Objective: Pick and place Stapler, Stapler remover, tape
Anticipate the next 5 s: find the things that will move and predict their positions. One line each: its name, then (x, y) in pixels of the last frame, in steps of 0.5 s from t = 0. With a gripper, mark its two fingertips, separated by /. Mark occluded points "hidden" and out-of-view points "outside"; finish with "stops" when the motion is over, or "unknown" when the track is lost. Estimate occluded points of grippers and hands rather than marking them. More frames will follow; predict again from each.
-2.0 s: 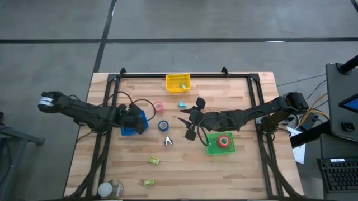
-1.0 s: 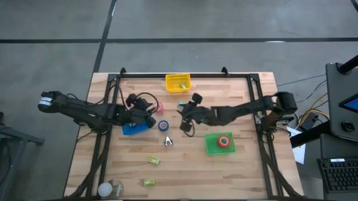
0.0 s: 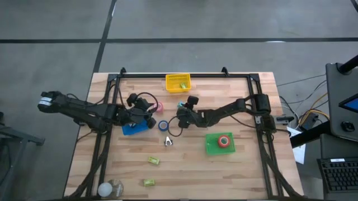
teal staple remover: (182, 105) (182, 105) (181, 105) (181, 105) (180, 105) (176, 116) (176, 127) (175, 122) stops
robot's left gripper: (153, 103)/(156, 107) (153, 103)/(156, 107) (153, 103)/(156, 106) (153, 103)/(156, 106) (153, 103)/(156, 107) (157, 106)/(159, 110) (166, 121)/(166, 126) (167, 123)/(167, 127) (170, 125)/(169, 130) stops
robot's right gripper: (180, 108)/(182, 104) (180, 107)/(181, 104) (181, 106)/(182, 104) (181, 105)/(181, 104) (180, 105)/(180, 105) (177, 113)/(177, 113) (179, 124)/(179, 124) (178, 120)/(178, 120) stops

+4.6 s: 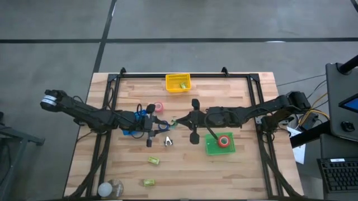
teal staple remover: (174, 123) (173, 124) (171, 124) (159, 116) (144, 117) (141, 119) hidden hidden hidden hidden hidden
robot's left gripper: (170, 124)/(169, 129) (170, 125)/(170, 127) (168, 126)/(168, 126) (155, 118)/(155, 118) (141, 118)/(141, 118) (138, 120)/(139, 121) (140, 115)/(141, 117) (153, 109)/(155, 111) (158, 111)/(159, 113) stops
robot's right gripper: (176, 121)/(176, 121) (176, 121)/(176, 121) (176, 122)/(176, 121) (177, 124)/(177, 119) (178, 122)/(179, 116) (178, 122)/(179, 117) (178, 121)/(179, 117) (174, 130)/(175, 127) (170, 138)/(172, 134) (171, 140)/(172, 137) (171, 142)/(173, 139)

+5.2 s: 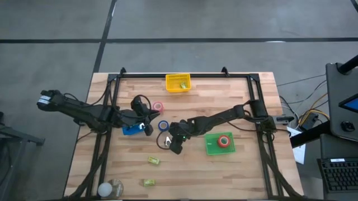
silver staple remover: (168, 142) (168, 142) (169, 143) (170, 140) (171, 136) (170, 132) stops
robot's left gripper: (158, 111)/(159, 113) (158, 111)/(159, 113) (158, 112)/(159, 114) (158, 112)/(159, 114) (158, 112)/(159, 114) (162, 123)/(162, 125) (168, 130)/(168, 133) (171, 133)/(171, 135) (171, 131)/(170, 137) (172, 132)/(171, 136) (172, 133)/(172, 133)
robot's right gripper: (171, 142)/(172, 139) (171, 141)/(172, 140) (172, 140)/(172, 140) (170, 138)/(170, 138) (171, 134)/(171, 134) (175, 123)/(175, 123) stops

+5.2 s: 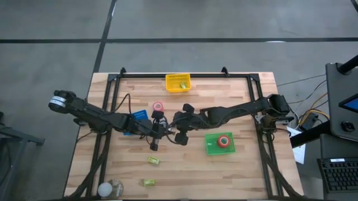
silver staple remover: (168, 130) (158, 126) hidden hidden hidden (131, 123) (131, 123) (131, 123) (131, 123) (131, 123) hidden
small green staple box: (154, 160) (154, 160) (154, 160) (154, 160) (154, 160) (154, 160) (154, 160) (153, 160) (153, 159) (153, 157) (158, 146)
robot's left gripper: (172, 133)/(172, 133) (159, 121)/(159, 121) (139, 117)/(139, 117) (137, 114)/(138, 115) (144, 110)/(147, 114) (154, 139)/(154, 145) (153, 152)/(153, 157) (154, 157)/(153, 164) (154, 157)/(153, 165) (155, 159)/(155, 161) (163, 130)/(164, 133)
robot's right gripper: (173, 125)/(173, 125) (178, 121)/(178, 121) (179, 121)/(179, 121) (179, 121)/(179, 121) (180, 121)/(180, 121) (184, 124)/(184, 124) (184, 128)/(184, 128) (185, 128)/(185, 128) (185, 128)/(185, 128) (185, 128)/(185, 128) (187, 134)/(187, 134)

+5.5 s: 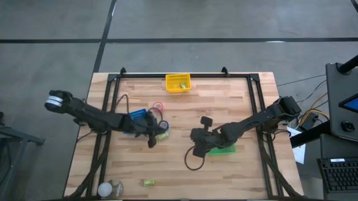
small green staple box: (163, 136) (163, 135) (163, 137) (163, 136) (166, 127) (169, 101) (169, 79) (174, 82) (177, 87) stops
robot's left gripper: (164, 130)/(165, 132) (161, 132)/(163, 140) (163, 133)/(166, 141) (164, 135)/(165, 139) (169, 128)/(170, 131) (171, 98)/(173, 101) (169, 78)/(172, 80) (175, 80)/(178, 83) (173, 80)/(177, 84) (172, 89)/(175, 95) (158, 132)/(157, 141)

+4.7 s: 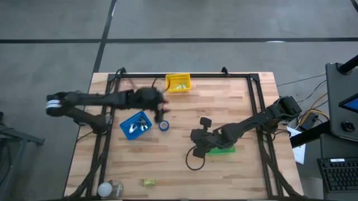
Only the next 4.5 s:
small green staple box: (149, 183) (149, 183) (149, 183) (149, 183) (149, 183) (149, 178) (156, 165) (166, 134) (169, 105) (173, 81)
robot's left gripper: (168, 103)/(170, 110) (154, 144)/(152, 153) (152, 168)/(151, 178) (149, 180)/(148, 190) (149, 179)/(149, 188) (150, 177)/(150, 181) (156, 162)/(156, 167) (166, 130)/(167, 135) (170, 89)/(172, 92) (172, 79)/(175, 83)
robot's right gripper: (191, 135)/(191, 135) (189, 134)/(189, 134) (189, 133)/(189, 133) (188, 131)/(188, 131) (186, 130)/(186, 130) (185, 130)/(185, 130) (185, 130)/(185, 130) (188, 134)/(188, 134) (190, 136)/(190, 136) (195, 132)/(195, 132)

